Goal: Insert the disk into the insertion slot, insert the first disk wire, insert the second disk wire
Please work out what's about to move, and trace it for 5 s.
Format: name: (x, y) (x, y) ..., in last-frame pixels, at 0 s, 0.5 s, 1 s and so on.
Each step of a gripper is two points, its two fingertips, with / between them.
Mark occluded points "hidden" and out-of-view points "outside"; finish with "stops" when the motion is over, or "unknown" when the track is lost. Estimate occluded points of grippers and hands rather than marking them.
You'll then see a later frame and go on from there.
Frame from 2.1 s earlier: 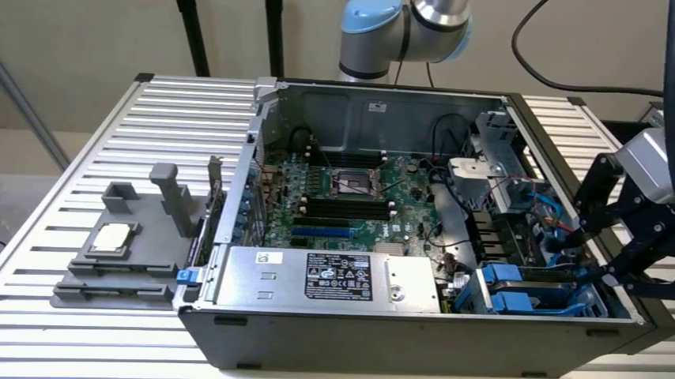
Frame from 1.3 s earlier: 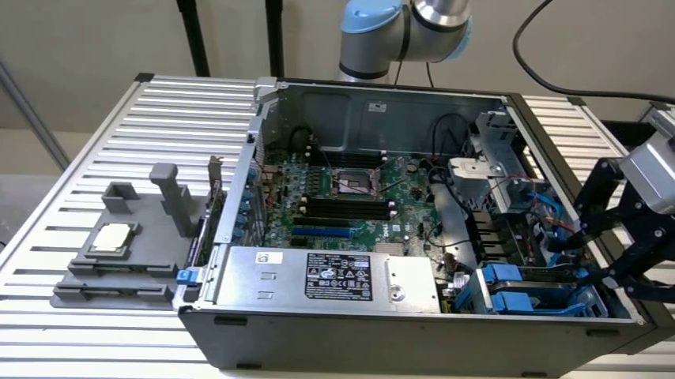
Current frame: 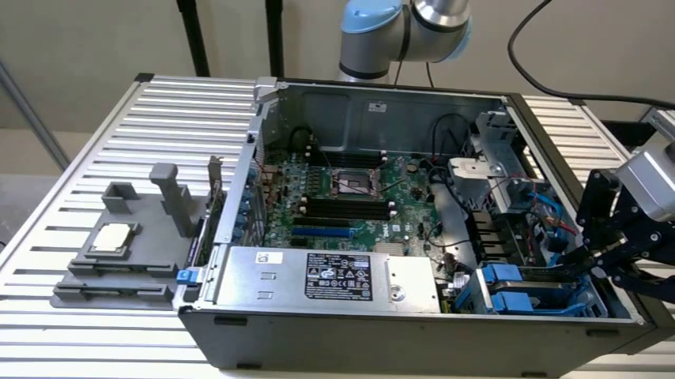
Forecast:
multicolored disk power cable: (561, 232) (561, 232) (560, 232) (555, 231) (549, 230) stops
gripper: (577, 257)/(586, 273) (578, 261)/(583, 269) (576, 262)/(579, 268) (567, 261)/(570, 267) (558, 261)/(561, 267) (555, 261)/(558, 267) stops

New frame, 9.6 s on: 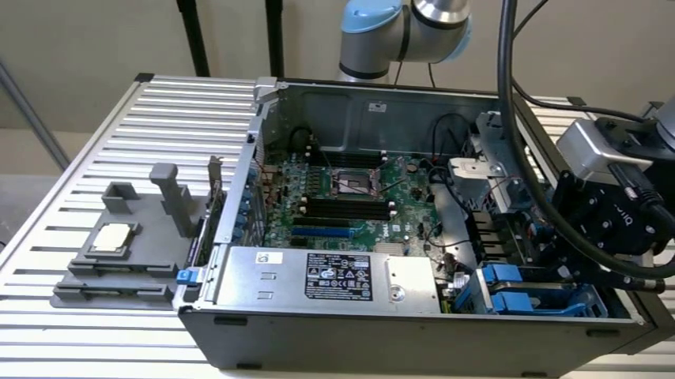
gripper: (552, 266)/(555, 273) (554, 259)/(560, 272) (542, 260)/(548, 272) (540, 260)/(545, 273) (539, 260)/(545, 273) (539, 260)/(545, 273) (544, 254)/(549, 267) (552, 238)/(558, 251) (550, 226)/(556, 239) (558, 226)/(565, 238) (557, 229)/(564, 241)

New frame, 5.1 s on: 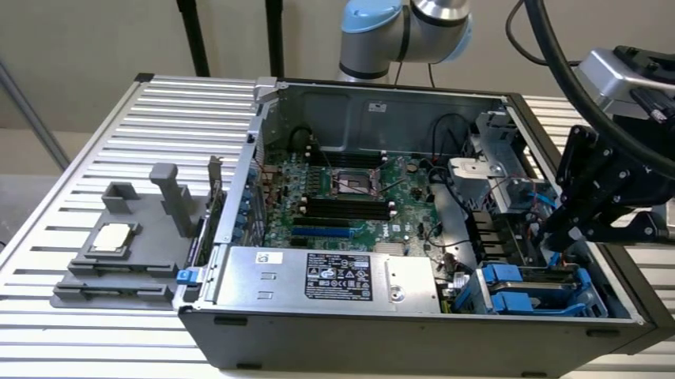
multicolored disk power cable: (544, 220) (544, 221) (543, 222) (542, 223) (540, 224) (539, 224) (539, 226) (538, 227) (538, 229) stops
gripper: (557, 229)/(564, 241) (555, 227)/(564, 246) (554, 229)/(563, 248) (556, 233)/(561, 245) (556, 238)/(559, 243) (553, 240)/(556, 246) (549, 244)/(552, 249) (548, 249)/(550, 254) (550, 254)/(552, 260) (549, 259)/(551, 265) (547, 261)/(550, 267)

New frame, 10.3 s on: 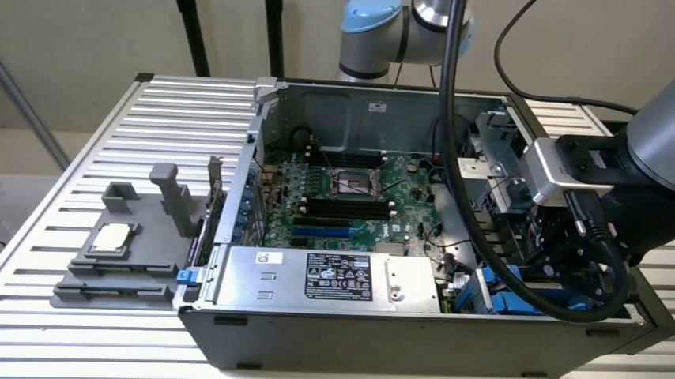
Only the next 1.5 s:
gripper: (542, 264)/(544, 269) (541, 261)/(545, 273) (543, 253)/(550, 272) (539, 248)/(546, 266)

